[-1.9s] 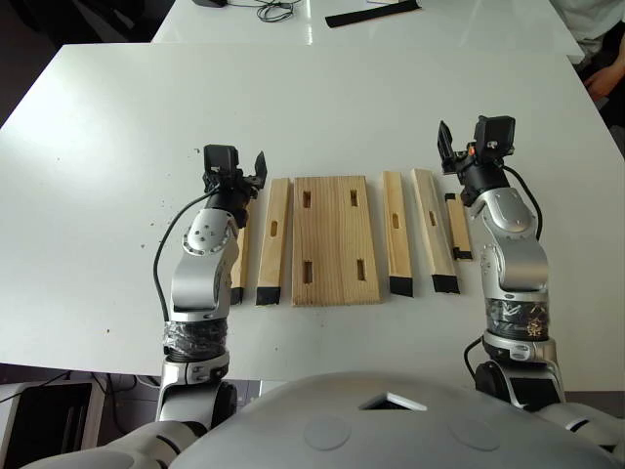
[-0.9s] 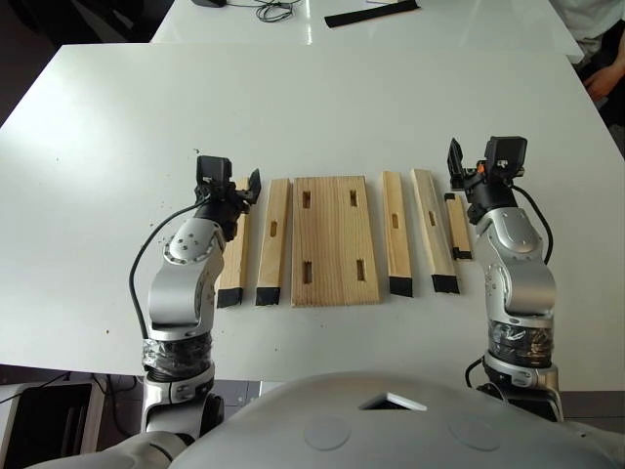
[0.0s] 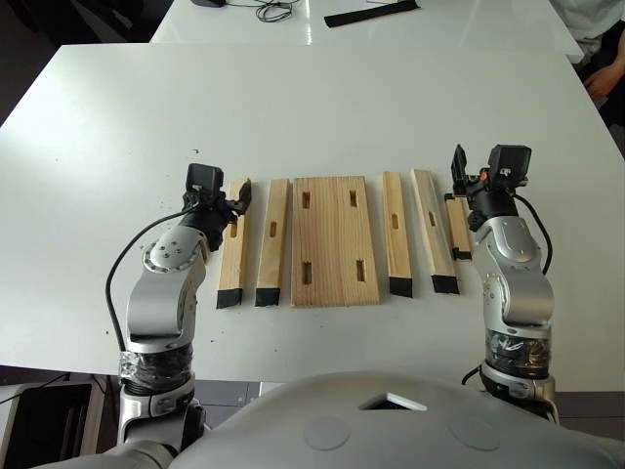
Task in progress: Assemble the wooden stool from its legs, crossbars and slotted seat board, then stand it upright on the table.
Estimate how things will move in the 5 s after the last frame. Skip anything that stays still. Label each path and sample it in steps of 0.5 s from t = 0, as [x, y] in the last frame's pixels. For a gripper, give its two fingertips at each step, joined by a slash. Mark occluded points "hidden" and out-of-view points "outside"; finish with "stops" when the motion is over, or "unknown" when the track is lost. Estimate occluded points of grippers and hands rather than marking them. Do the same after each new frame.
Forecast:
short wooden crossbar: hidden [204, 233] [204, 232] [205, 230] [207, 222] [246, 106] [333, 36] [389, 96] [416, 126] [416, 134] [422, 153]
left gripper: [203, 177]/[249, 178] [217, 199]/[243, 218] [198, 218]/[227, 236] [185, 231]/[214, 248] [192, 223]/[214, 234] [231, 114]/[253, 120] [318, 44]/[338, 53] [366, 104]/[380, 122] [388, 134]/[399, 157] [388, 141]/[399, 165] [372, 146]/[382, 170]
right gripper: [459, 144]/[500, 146] [518, 159]/[561, 173] [515, 162]/[558, 173] [512, 163]/[555, 173] [506, 160]/[548, 167] [493, 109]/[535, 109] [425, 49]/[448, 26] [412, 113]/[415, 79] [399, 146]/[397, 117] [393, 155]/[392, 132] [403, 172]/[403, 148]

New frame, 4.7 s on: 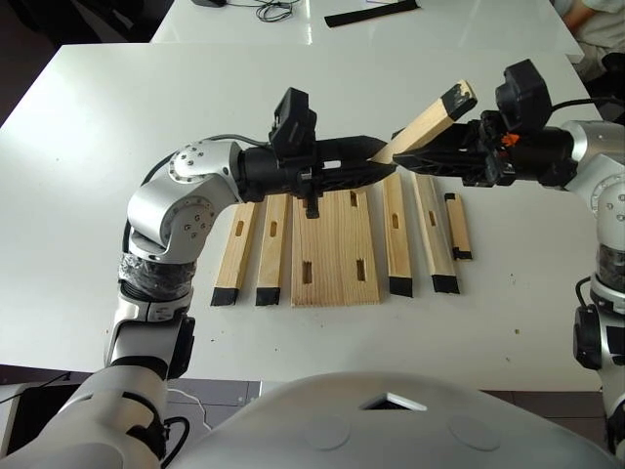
short wooden crossbar: [415, 137] [427, 163] [439, 189] [450, 208] [451, 205] [446, 222] [438, 214] [440, 208] [442, 209] [446, 213] [446, 213]
pale slotted wooden leg: [435, 231] [435, 231] [435, 231] [435, 231] [434, 233] [432, 244] [428, 240] [427, 235] [424, 235] [430, 239] [430, 239]
left gripper: [388, 143]/[397, 168] [362, 149]/[372, 170] [335, 155]/[347, 173] [314, 159]/[327, 175] [315, 160]/[329, 176] [318, 161]/[332, 177] [326, 164]/[339, 180] [333, 173]/[345, 190] [339, 176]/[350, 193] [333, 175]/[345, 192] [331, 173]/[344, 190]
right gripper: [393, 157]/[392, 135] [409, 181]/[410, 157] [426, 205]/[429, 179] [440, 222]/[445, 195] [441, 218]/[445, 195] [435, 234]/[440, 210] [430, 228]/[435, 204] [432, 220]/[436, 199] [428, 231]/[436, 207] [447, 224]/[461, 192] [458, 181]/[475, 146]

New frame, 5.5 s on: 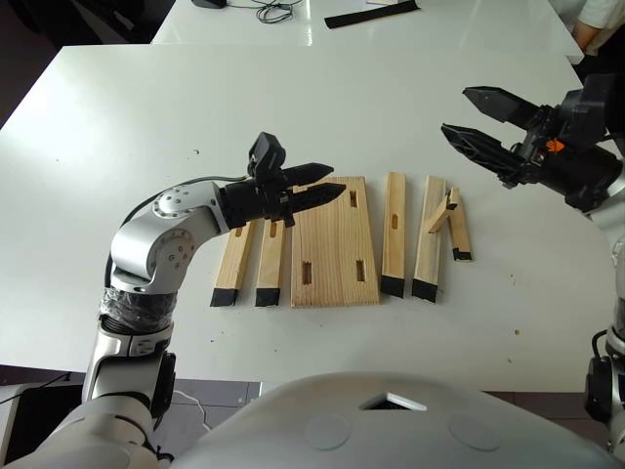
short wooden crossbar: [442, 211] [441, 211] [443, 211] [447, 213] [450, 211] [444, 209] [442, 208] [441, 208] [437, 208] [444, 191] [498, 95]
pale slotted wooden leg: [430, 239] [430, 239] [430, 239] [431, 239] [431, 238] [429, 236] [427, 236] [427, 236] [427, 235] [430, 218] [414, 126]
left gripper: [334, 169]/[347, 187] [338, 168]/[350, 185] [337, 169]/[349, 186] [326, 173]/[339, 188] [324, 171]/[337, 187] [321, 173]/[336, 188] [314, 177]/[329, 190] [309, 179]/[325, 192] [311, 175]/[327, 187] [311, 172]/[326, 185] [317, 138]/[330, 154]
right gripper: [441, 126]/[463, 91] [420, 108]/[442, 69] [384, 186]/[401, 155] [398, 225]/[411, 191] [410, 274]/[423, 249] [437, 269]/[450, 243] [447, 258]/[463, 235] [437, 270]/[456, 253] [430, 268]/[454, 250] [433, 248]/[457, 236] [443, 200]/[467, 177]

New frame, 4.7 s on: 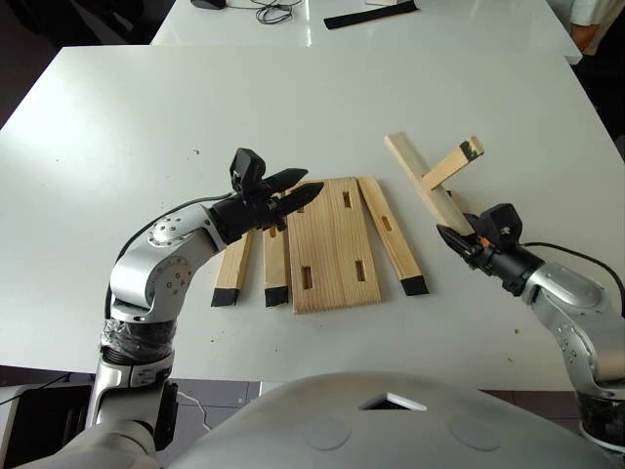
short wooden crossbar: [453, 163] [527, 49] [530, 61] [527, 75] [504, 95] [480, 104] [445, 123] [396, 178] [348, 232] [335, 245] [334, 250]
pale slotted wooden leg: [435, 191] [400, 83] [380, 91] [361, 106] [349, 140] [339, 148] [323, 157] [295, 194] [267, 230] [262, 239] [263, 244]
left gripper: [309, 171]/[324, 183] [323, 115]/[334, 135] [349, 119]/[360, 152] [372, 121]/[382, 165] [382, 132]/[387, 172] [381, 141]/[386, 174] [360, 149]/[365, 179] [328, 187]/[331, 218] [296, 225]/[298, 257] [288, 234]/[290, 265] [288, 237]/[288, 269]
right gripper: [436, 225]/[461, 213] [447, 184]/[471, 152] [443, 203]/[461, 164] [439, 222]/[451, 177] [430, 236]/[439, 192] [422, 246]/[431, 200] [423, 254]/[432, 207] [430, 254]/[441, 212] [437, 253]/[450, 216] [437, 255]/[450, 219] [435, 257]/[448, 221]

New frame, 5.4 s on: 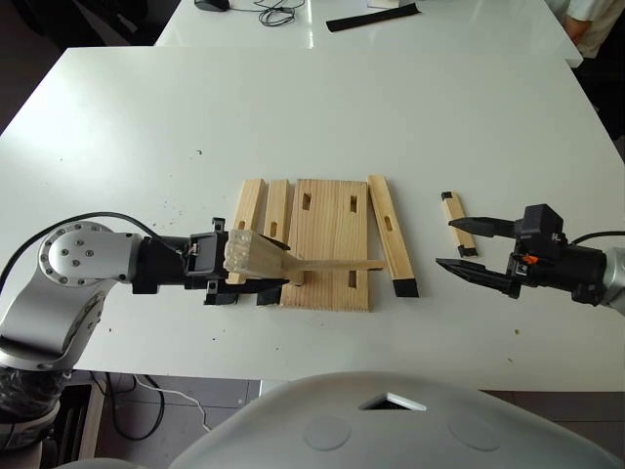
short wooden crossbar: [336, 265] [346, 241] [346, 227] stops
slotted wooden leg: [238, 241] [238, 241] [238, 241] [238, 242] [237, 242] [236, 242] [258, 168] [287, 75] [327, 31] [382, 61] [437, 91]
slotted wooden seat board: [328, 246] [338, 231] [338, 222] stops
pale slotted wooden leg: [265, 258] [281, 233] [281, 220] stops
left gripper: [290, 248]/[290, 281] [303, 226]/[304, 257] [285, 216]/[291, 249] [260, 225]/[271, 257] [240, 238]/[256, 265] [220, 251]/[241, 273] [250, 169]/[272, 189] [292, 65]/[314, 83] [323, 23]/[345, 44] [338, 74]/[359, 108] [353, 126]/[373, 173]
right gripper: [436, 259]/[448, 223] [432, 263]/[443, 226] [429, 267]/[440, 231] [430, 271]/[442, 235] [431, 274]/[446, 239] [432, 277]/[450, 243] [450, 243]/[469, 207] [472, 199]/[491, 161] [477, 169]/[492, 127] [457, 159]/[461, 111] [436, 149]/[430, 94]

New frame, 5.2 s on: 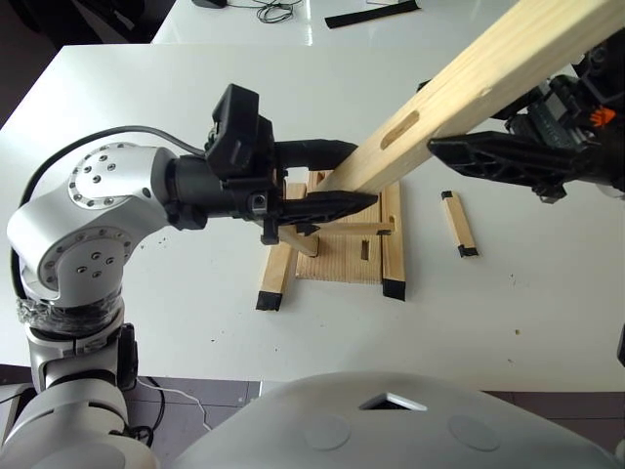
short wooden crossbar: [346, 229] [346, 229] [343, 228] [339, 227] [338, 227] [338, 227] [335, 227] [328, 225] [322, 222] stops
slotted wooden leg: [459, 103] [463, 111] [466, 118] [500, 71] [486, 145] [446, 206] [426, 222] [414, 226] [410, 223] [408, 221] [405, 227]
pale slotted wooden leg: [279, 219] [279, 219] [279, 220] [273, 213] [271, 211] [271, 211] [269, 209] [262, 206] [255, 202] stops
left gripper: [359, 147]/[379, 198] [362, 155]/[379, 206] [365, 163]/[373, 213] [342, 66]/[359, 119] [235, 77]/[259, 115] [245, 158]/[255, 198] [261, 189]/[268, 227] [266, 198]/[273, 234] stops
right gripper: [428, 145]/[418, 88] [422, 143]/[411, 95] [421, 149]/[411, 105] [493, 62]/[488, 21] [454, 160]/[462, 123] [415, 225]/[422, 193] [398, 239]/[404, 207] [387, 242]/[393, 210] [382, 238]/[389, 206] [381, 235]/[389, 204] [378, 241]/[387, 210]

